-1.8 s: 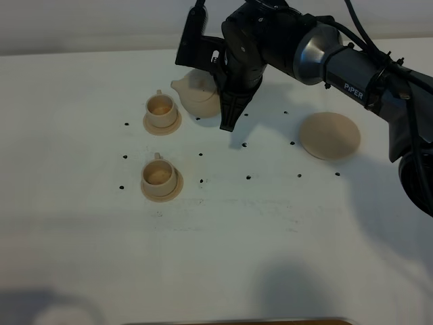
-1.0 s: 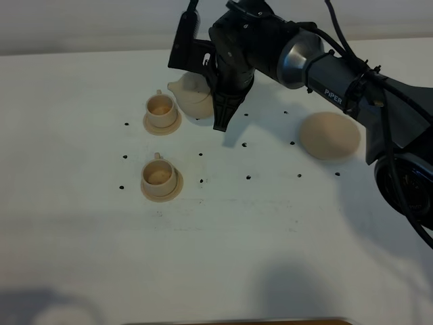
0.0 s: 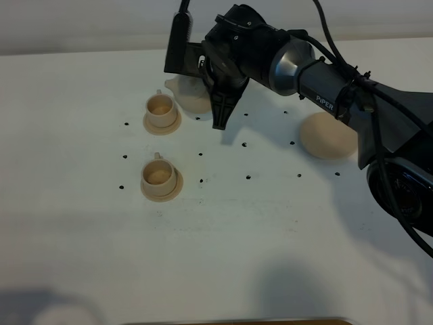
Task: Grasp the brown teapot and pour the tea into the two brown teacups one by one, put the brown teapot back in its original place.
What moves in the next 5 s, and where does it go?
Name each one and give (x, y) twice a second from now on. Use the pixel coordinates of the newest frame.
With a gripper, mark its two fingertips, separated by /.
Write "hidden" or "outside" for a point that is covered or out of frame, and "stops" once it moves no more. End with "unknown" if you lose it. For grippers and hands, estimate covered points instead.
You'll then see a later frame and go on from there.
black robot gripper: (218, 98)/(220, 93) (219, 98)/(221, 93) (219, 97)/(220, 92) (218, 93)/(218, 88) (218, 88)/(218, 83) (218, 89)/(218, 84) (218, 90)/(216, 85) (216, 88)/(215, 83) (216, 85)/(215, 80) stops

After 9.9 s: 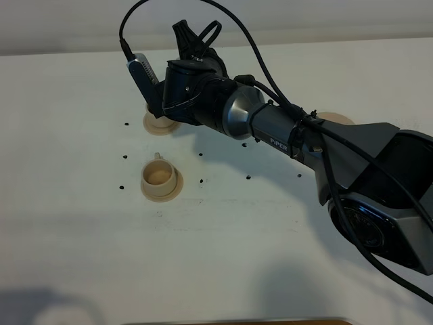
brown teapot: hidden hidden hidden hidden (200, 93) (206, 105) (211, 127) (218, 141) (208, 141) (197, 145) (193, 149)
black robot gripper: (208, 78)/(206, 73) (208, 82)/(206, 77) (211, 86)/(209, 81) (216, 88)/(215, 83) (223, 92)/(223, 87) (231, 107)/(232, 102) (237, 128)/(238, 124) (245, 140)/(245, 134) (234, 137)/(233, 131) (222, 138)/(220, 133) (218, 141)/(216, 135)

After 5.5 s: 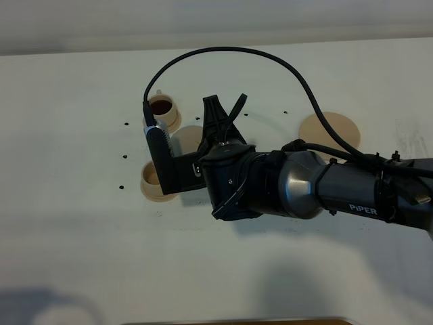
brown teapot: (194, 150) (196, 147) (197, 145) (195, 144) (193, 146) (191, 146) (187, 140) (188, 137) (189, 135) (189, 133) (186, 137)
black robot gripper: (218, 142)/(216, 136) (219, 137)/(217, 131) (219, 134)/(217, 129) (217, 133)/(215, 128) (215, 134)/(213, 129) (212, 133)/(210, 129) (207, 126)/(204, 121) (207, 123)/(205, 119) (208, 121)/(205, 116) (207, 119)/(204, 114) (204, 122)/(201, 117)

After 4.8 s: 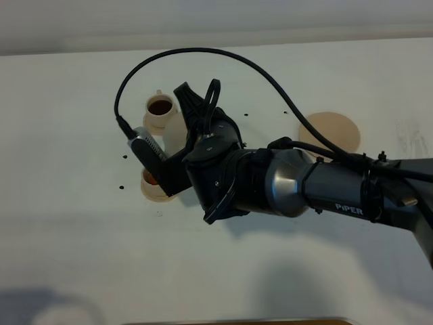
brown teapot: (187, 135) (184, 138) (181, 138) (179, 137) stops
black robot gripper: (205, 121)/(202, 116) (203, 123)/(200, 118) (201, 123)/(198, 118) (200, 122)/(197, 118) (201, 121)/(198, 116) (200, 120)/(197, 116) (201, 120)/(197, 115) (200, 120)/(197, 116) stops

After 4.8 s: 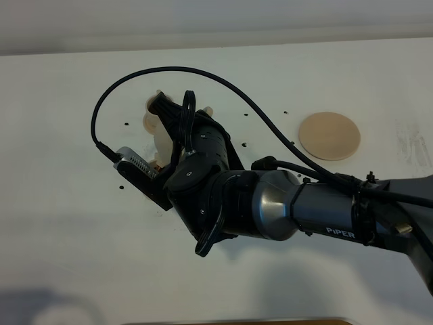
brown teapot: (177, 135) (177, 135) (176, 134) (176, 133) (176, 133) (177, 133) (176, 135) (175, 139) (175, 128) (197, 136) (198, 172)
black robot gripper: (198, 118)/(194, 114) (198, 118)/(194, 114) (197, 117)/(193, 113) (197, 116)/(193, 112) (197, 116)/(193, 112) (198, 116)/(194, 112) (198, 118)/(194, 114) (199, 125)/(195, 120) (201, 121)/(199, 116) (224, 143)/(226, 138) (224, 182)/(227, 178)

